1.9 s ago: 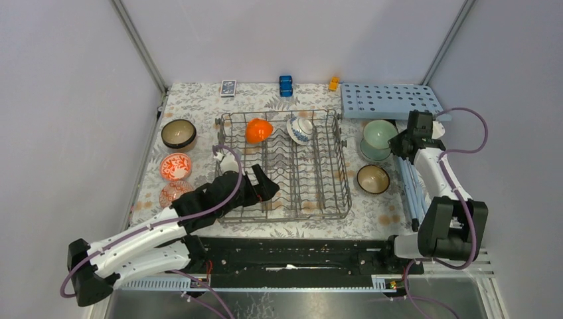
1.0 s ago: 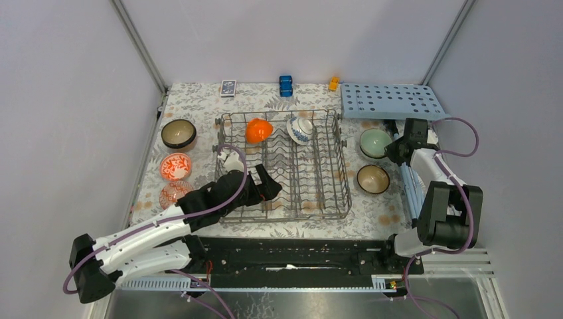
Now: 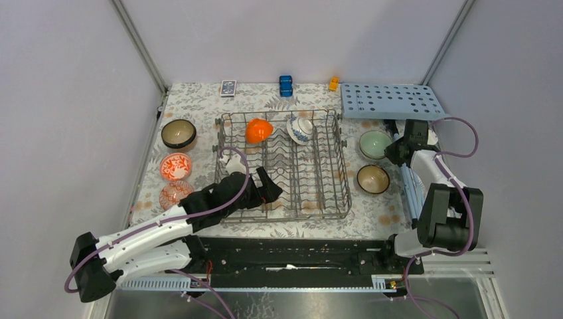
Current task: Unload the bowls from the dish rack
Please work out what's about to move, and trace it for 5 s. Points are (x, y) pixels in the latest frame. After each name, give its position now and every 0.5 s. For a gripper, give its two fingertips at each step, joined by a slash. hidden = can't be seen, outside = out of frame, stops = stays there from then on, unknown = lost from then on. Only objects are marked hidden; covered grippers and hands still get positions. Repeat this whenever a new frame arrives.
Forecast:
robot's left gripper: (260, 195)/(281, 189) (260, 195)/(281, 189) (261, 195)/(281, 189) (261, 195)/(281, 189) (260, 195)/(281, 189) (269, 166)/(292, 162) (275, 138)/(290, 128) (280, 131)/(292, 121) (285, 132)/(294, 123) (290, 132)/(297, 125) (291, 132)/(298, 126)
robot's right gripper: (386, 153)/(388, 155) (386, 152)/(390, 157) (388, 153)/(390, 156) (388, 155)/(388, 156) (384, 139)/(393, 148) (334, 130)/(349, 133) (315, 131)/(327, 136) (307, 118)/(316, 122) (306, 119)/(314, 122) (310, 120)/(315, 123) (311, 121)/(316, 124)

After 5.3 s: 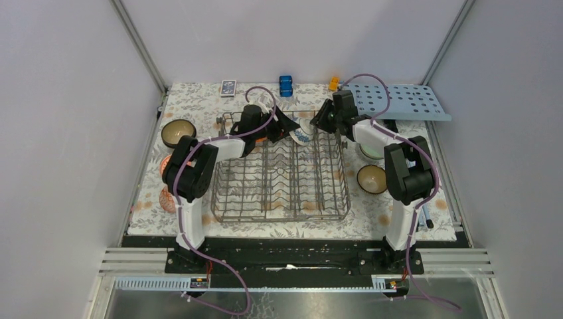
blue and white patterned bowl: (300, 131) (301, 131) (303, 130) (304, 129) (304, 128) (305, 127) (305, 126) (303, 115) (299, 137) (288, 172) (282, 188)
robot's left gripper: (291, 132)/(299, 125) (291, 130)/(298, 124) (296, 130)/(302, 125) (301, 130)/(305, 127) (305, 128)/(307, 126) (308, 126)/(308, 126) (308, 123)/(309, 123) (307, 110)/(307, 110) (295, 134)/(295, 134) (288, 202)/(289, 203) (280, 204)/(280, 205)
robot's right gripper: (312, 122)/(317, 125) (313, 123)/(318, 126) (313, 124)/(317, 127) (314, 125)/(318, 127) (315, 125)/(319, 127) (315, 125)/(320, 128) (324, 110)/(335, 118) (336, 99)/(347, 108) (331, 113)/(344, 117) (328, 143)/(342, 140) (297, 177)/(309, 169)

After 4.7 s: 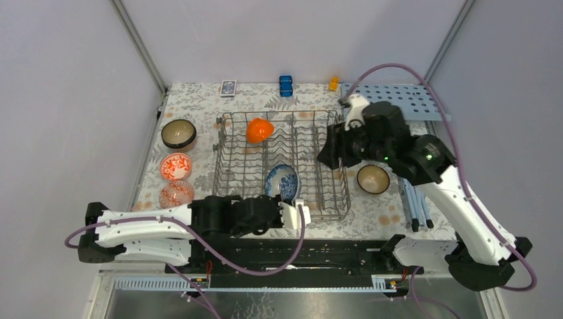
blue and white patterned bowl: (282, 182) (282, 191) (282, 199) (282, 203) (282, 203) (283, 199) (290, 186) (301, 168) (297, 169) stops
robot's left gripper: (285, 204)/(285, 205) (278, 206)/(277, 206) (273, 215)/(272, 216) (272, 215)/(272, 216) (273, 216)/(272, 216) (279, 199)/(271, 223) (272, 177)/(288, 205) (263, 157)/(290, 157) (270, 172)/(284, 168) (276, 173)/(281, 172) (275, 175)/(282, 173)
robot's right gripper: (318, 158)/(332, 152) (291, 178)/(303, 170) (291, 180)/(301, 173) (294, 194)/(302, 187) (296, 192)/(297, 191) (296, 192)/(296, 192) (304, 171)/(304, 171) (323, 165)/(323, 165) (315, 168)/(315, 168) stops

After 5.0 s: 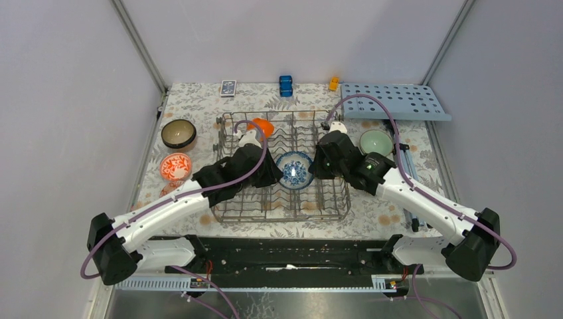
blue and white patterned bowl: (295, 170) (295, 170) (295, 170) (294, 170) (271, 159) (229, 148) (186, 157) (182, 174) (179, 185) (178, 190) (178, 191)
robot's left gripper: (275, 175)/(282, 173) (273, 175)/(280, 174) (276, 176)/(281, 175) (279, 175)/(280, 175) (273, 175)/(273, 175) (202, 152)/(202, 152) (175, 172)/(175, 172) (173, 191)/(173, 191) (169, 201)/(169, 201) (168, 205)/(168, 205) (172, 209)/(172, 209)
robot's right gripper: (311, 169)/(311, 169) (312, 169)/(312, 169) (312, 169)/(312, 169) (312, 169)/(312, 169) (297, 167)/(316, 167) (302, 164)/(322, 163) (300, 183)/(317, 182) (304, 183)/(322, 182) stops

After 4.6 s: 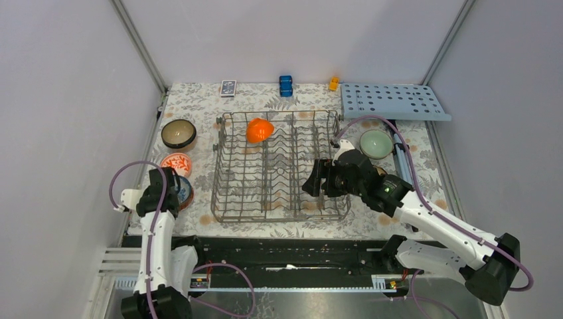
robot's left gripper: (169, 206)/(169, 206) (172, 209)/(172, 208) (172, 211)/(173, 202) (168, 210)/(170, 193) (166, 205)/(168, 194) (155, 197)/(160, 181) (162, 204)/(165, 194) (166, 206)/(169, 196) stops

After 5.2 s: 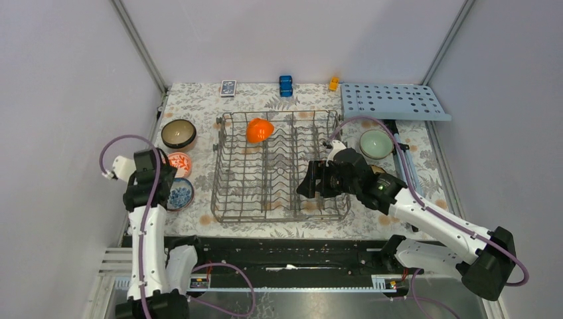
robot's left gripper: (162, 189)/(169, 172) (228, 141)/(255, 134) (232, 130)/(258, 128) (233, 142)/(253, 135) (230, 143)/(248, 134) (227, 140)/(244, 130) (228, 141)/(245, 132) (228, 141)/(244, 132) (227, 144)/(242, 135) (228, 146)/(242, 139) (229, 148)/(243, 141)
robot's right gripper: (298, 190)/(314, 188) (301, 176)/(319, 173) (281, 139)/(300, 138) (266, 128)/(281, 134) (268, 127)/(279, 139) (265, 118)/(273, 132) (266, 120)/(276, 133) (259, 115)/(271, 128) (257, 122)/(270, 135) (258, 124)/(267, 134) (257, 124)/(263, 132)

